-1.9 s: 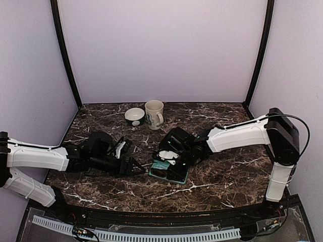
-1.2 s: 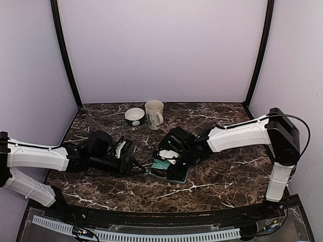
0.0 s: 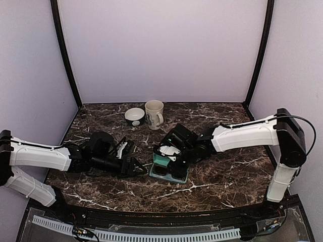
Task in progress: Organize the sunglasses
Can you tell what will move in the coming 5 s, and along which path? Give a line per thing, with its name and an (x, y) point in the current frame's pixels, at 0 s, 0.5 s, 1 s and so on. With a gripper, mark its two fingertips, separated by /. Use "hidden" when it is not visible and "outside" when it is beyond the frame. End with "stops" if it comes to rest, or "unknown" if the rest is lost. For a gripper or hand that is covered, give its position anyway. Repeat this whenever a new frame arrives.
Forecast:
robot's left gripper: (137, 174)/(147, 172) (136, 173)/(147, 172) (141, 161)/(152, 162) (147, 150)/(158, 151) (153, 143)/(163, 145) (152, 143)/(162, 145) (144, 141)/(155, 142) (143, 142)/(154, 142) (143, 144)/(153, 145) stops
robot's right gripper: (169, 173)/(172, 168) (175, 172)/(178, 167) (184, 167)/(191, 161) (182, 162)/(190, 158) (180, 160)/(188, 157) (175, 169)/(183, 162) (166, 177)/(175, 165) (173, 178)/(182, 166) (174, 179)/(182, 167) (175, 179)/(181, 169) (174, 179)/(180, 169)

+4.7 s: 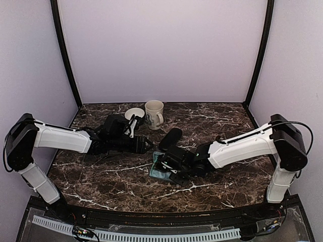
robot's left gripper: (143, 145)/(153, 146) (143, 146)/(153, 147) (143, 147)/(153, 148) (143, 147)/(153, 148) (143, 147)/(153, 148) (143, 148)/(153, 149) (145, 147)/(155, 148) (155, 148)/(163, 149) (161, 152)/(167, 152) (163, 152)/(167, 152) (161, 154)/(166, 154)
robot's right gripper: (174, 179)/(181, 169) (174, 180)/(179, 170) (175, 181)/(179, 171) (175, 182)/(179, 172) (174, 183)/(180, 172) (173, 182)/(179, 170) (172, 173)/(179, 163) (185, 163)/(195, 157) (185, 163)/(192, 160) (185, 165)/(189, 163) (181, 168)/(185, 166)

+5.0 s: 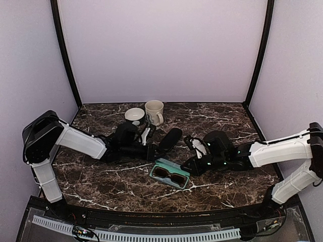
blue-grey glasses case with teal lining: (170, 173) (169, 177) (168, 177) (167, 175) (165, 170) (162, 162) stops
robot's left gripper: (161, 154)/(165, 155) (157, 166)/(162, 167) (147, 162)/(157, 164) (148, 171)/(159, 173) (147, 167)/(154, 167) (144, 164)/(152, 163) (118, 139)/(136, 139) (94, 125)/(114, 126) (81, 117)/(100, 118) (78, 119)/(97, 119) (79, 119)/(98, 120)
robot's right gripper: (181, 168)/(184, 166) (177, 180)/(181, 177) (181, 178)/(193, 173) (178, 186)/(192, 184) (174, 174)/(185, 173) (170, 164)/(183, 162) (191, 140)/(209, 139) (214, 126)/(235, 125) (230, 115)/(251, 116) stops

